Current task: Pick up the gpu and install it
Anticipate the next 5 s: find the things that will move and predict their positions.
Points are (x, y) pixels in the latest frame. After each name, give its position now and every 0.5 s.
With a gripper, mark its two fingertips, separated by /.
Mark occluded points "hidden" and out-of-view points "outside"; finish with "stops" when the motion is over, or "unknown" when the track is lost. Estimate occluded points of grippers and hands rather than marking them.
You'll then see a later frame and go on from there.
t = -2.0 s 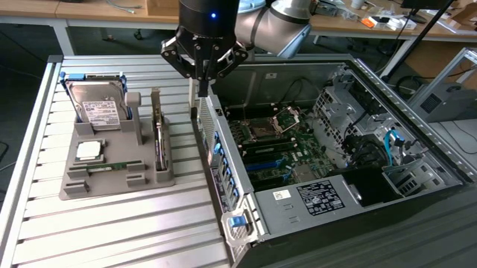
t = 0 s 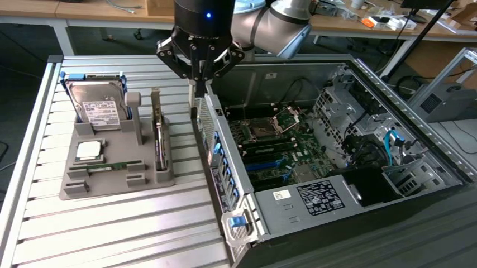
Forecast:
gripper: (199, 93)/(199, 93) (198, 93)/(197, 93) (197, 93)/(196, 93) (195, 93)/(195, 93) (195, 94)/(194, 94) (194, 94)/(193, 94) (193, 94)/(192, 94) stops

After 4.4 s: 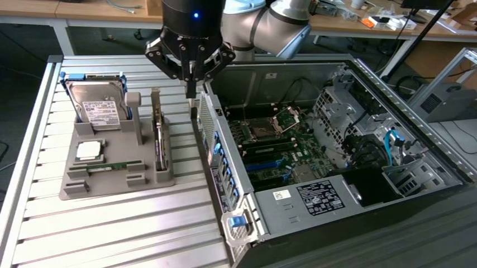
gripper: (190, 94)/(190, 94) (190, 94)/(189, 94) (188, 94)/(188, 94) (186, 94)/(186, 94) (185, 94)/(184, 94) (183, 95)/(182, 95) (181, 95)/(181, 95) (180, 95)/(179, 95) (178, 95)/(177, 95) stops

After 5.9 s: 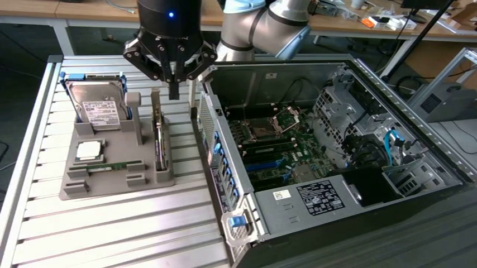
gripper: (174, 95)/(174, 95) (173, 95)/(172, 95) (171, 96)/(171, 96) (170, 96)/(170, 96) (169, 96)/(169, 96) (168, 96)/(167, 96) (160, 96)/(159, 96) (159, 96)/(159, 96) (159, 96)/(159, 96) (163, 96)/(155, 97) (169, 96)/(148, 96)

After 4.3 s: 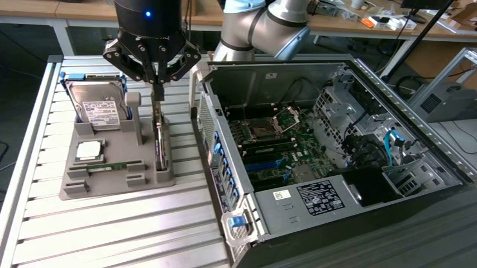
gripper: (159, 96)/(159, 96) (167, 96)/(151, 96) (171, 95)/(146, 96) (171, 95)/(146, 96) (171, 96)/(146, 96) (171, 97)/(146, 97) (171, 97)/(146, 98) (171, 97)/(147, 98) (171, 98)/(147, 98) (171, 98)/(147, 99) (171, 105)/(147, 106)

